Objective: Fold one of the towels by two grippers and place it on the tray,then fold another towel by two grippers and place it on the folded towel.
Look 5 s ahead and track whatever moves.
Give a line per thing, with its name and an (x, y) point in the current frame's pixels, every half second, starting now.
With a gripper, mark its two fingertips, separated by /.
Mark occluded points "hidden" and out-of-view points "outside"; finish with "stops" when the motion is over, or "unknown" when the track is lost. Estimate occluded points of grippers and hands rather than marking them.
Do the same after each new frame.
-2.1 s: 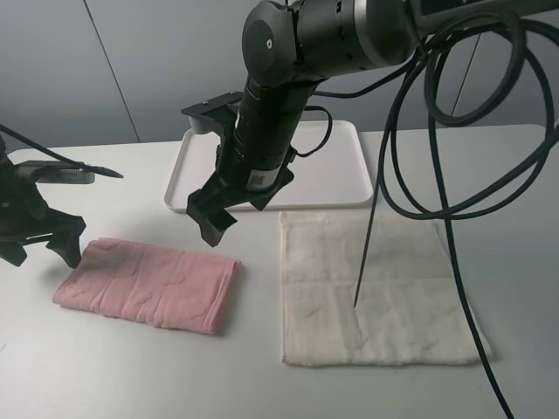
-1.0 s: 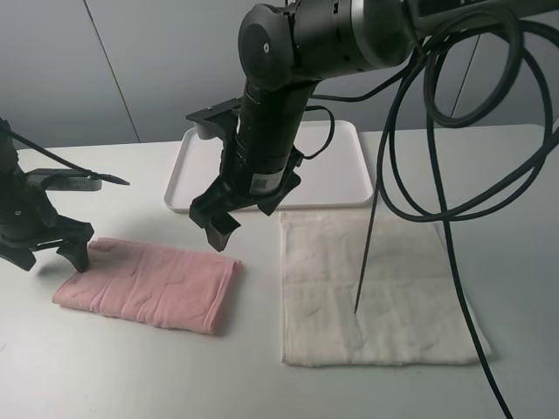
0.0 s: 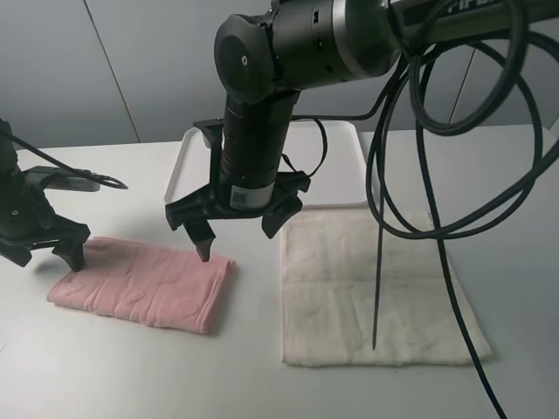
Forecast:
pink towel: (143, 284) (143, 284) (142, 284) (141, 285) (142, 285) (143, 285) (144, 285) (144, 285) (139, 283) (129, 279) (116, 278)
left gripper: (24, 266)/(78, 271) (22, 269)/(77, 271) (20, 272)/(77, 271) (19, 274)/(77, 271) (20, 275)/(78, 272) (23, 276)/(80, 273) (24, 276)/(80, 273) stops
right gripper: (205, 260)/(270, 237) (191, 271)/(259, 257) (177, 281)/(248, 276) (173, 289)/(240, 290) (179, 296)/(236, 296) (178, 304)/(232, 303) (181, 306)/(234, 305) (187, 306)/(223, 304) (193, 297)/(204, 296) (171, 279)/(183, 279) (132, 271)/(145, 273)

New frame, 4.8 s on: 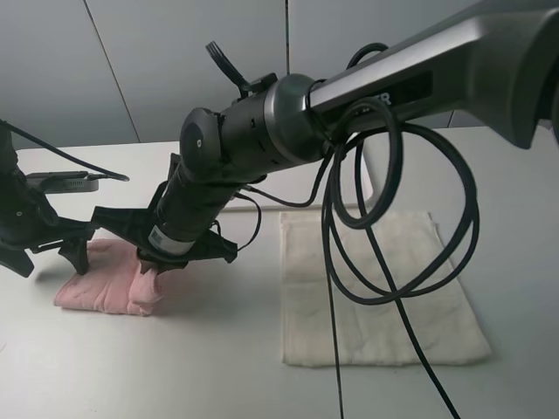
pink towel: (118, 278) (114, 278) (110, 279) (110, 279) (111, 278) (110, 276) (108, 273) (104, 270) stops
left gripper: (27, 277)/(83, 274) (30, 276)/(85, 272) (33, 278)/(87, 272) (37, 269)/(92, 262) (41, 260)/(97, 252) (31, 233)/(88, 226) (19, 204)/(76, 199) stops
right gripper: (142, 272)/(155, 274) (116, 269)/(129, 272) (80, 265)/(93, 269) (84, 264)/(96, 268) (87, 263)/(100, 267) (83, 259)/(105, 266) (72, 256)/(114, 268) (44, 249)/(95, 264) (40, 245)/(81, 254) (79, 251)/(124, 259) (109, 259)/(160, 269)

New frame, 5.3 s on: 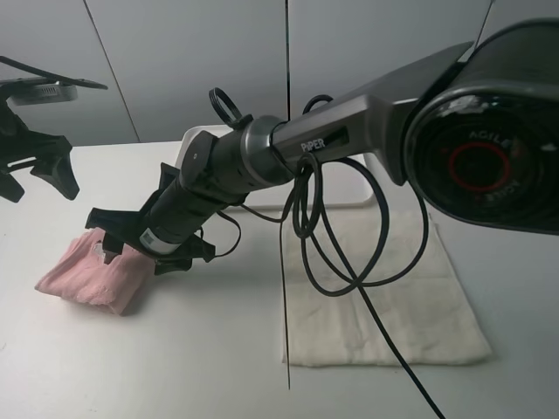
pink towel: (102, 271) (102, 271) (100, 271) (109, 244) (118, 216) (162, 179) (236, 152) (265, 156) stops
left gripper: (17, 202)/(73, 199) (20, 202)/(75, 198) (20, 202)/(75, 198) (21, 201)/(76, 198) (23, 201)/(77, 197) (24, 201)/(78, 197) (24, 202)/(78, 197) (24, 202)/(78, 197) (24, 202)/(78, 197) (33, 202)/(85, 197) (94, 216)/(135, 219)
right gripper: (106, 263)/(156, 274) (113, 263)/(158, 275) (101, 264)/(145, 278) (115, 236)/(145, 245) (128, 207)/(145, 211) (172, 169)/(183, 171) (244, 145)/(257, 148) (269, 153)/(291, 160) (256, 150)/(300, 170) (299, 107)/(350, 105) (360, 145)/(401, 134)

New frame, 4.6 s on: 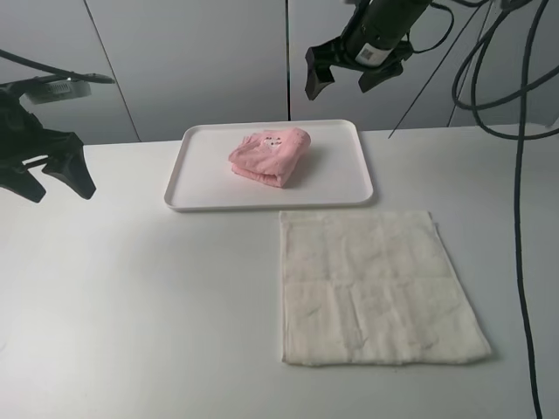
left gripper: (39, 202)/(89, 198) (107, 219)/(147, 224) (175, 237)/(205, 249) (233, 280)/(260, 293) (258, 334)/(282, 353) (258, 346)/(282, 369) (272, 351)/(297, 382) (270, 354)/(296, 391) (284, 356)/(303, 410) stops
right gripper: (311, 99)/(363, 92) (373, 157)/(410, 144) (435, 215)/(457, 196) (481, 297)/(475, 238) (512, 372)/(478, 282) (509, 381)/(480, 291) (511, 395)/(483, 302) (509, 393)/(482, 303) (513, 392)/(485, 306) (516, 401)/(488, 324) (519, 407)/(489, 336)

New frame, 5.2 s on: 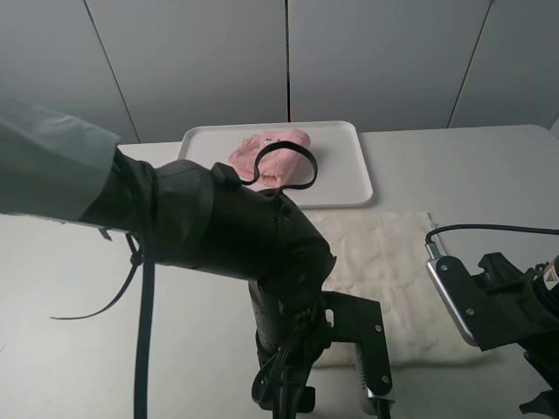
left gripper: (285, 356)/(304, 411) (285, 356)/(304, 411) (285, 356)/(304, 411) (285, 356)/(304, 411) (285, 356)/(304, 411) (285, 356)/(304, 411) (285, 356)/(304, 411) (285, 356)/(303, 411) (287, 352)/(304, 402) (290, 345)/(306, 388) (299, 345)/(302, 352)
right gripper: (521, 409)/(489, 342) (500, 406)/(473, 347) (491, 402)/(468, 346) (491, 405)/(467, 347) (489, 406)/(466, 348) (483, 400)/(464, 347) (476, 389)/(462, 347) (470, 378)/(460, 348) (458, 354)/(456, 348) stops

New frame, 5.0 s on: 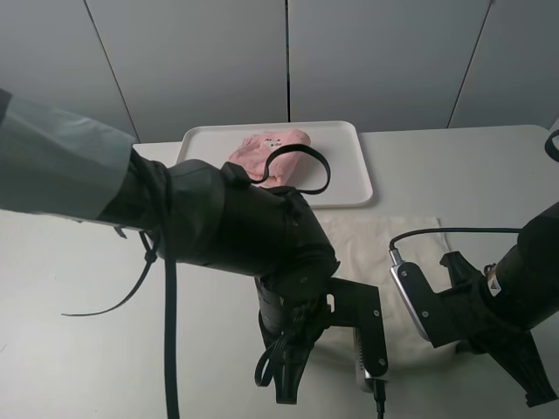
cream towel: (382, 292) (385, 292) (387, 283) (385, 265) (382, 252) (384, 246) (384, 245) stops
left gripper: (299, 346)/(301, 353) (302, 341)/(304, 347) (317, 310)/(319, 315) (325, 268)/(327, 272) (321, 240)/(323, 244) (315, 222)/(317, 226) (313, 215)/(316, 219) (290, 220)/(310, 231) (270, 225)/(309, 240) (260, 228)/(306, 239) (252, 230)/(303, 238)
right gripper: (457, 351)/(455, 346) (461, 355)/(459, 341) (461, 328)/(462, 314) (456, 291)/(461, 280) (453, 264)/(458, 257) (451, 242)/(455, 235) (448, 228)/(452, 220) (438, 228)/(435, 207) (433, 236)/(441, 210) (433, 233)/(474, 216) (432, 230)/(505, 223)

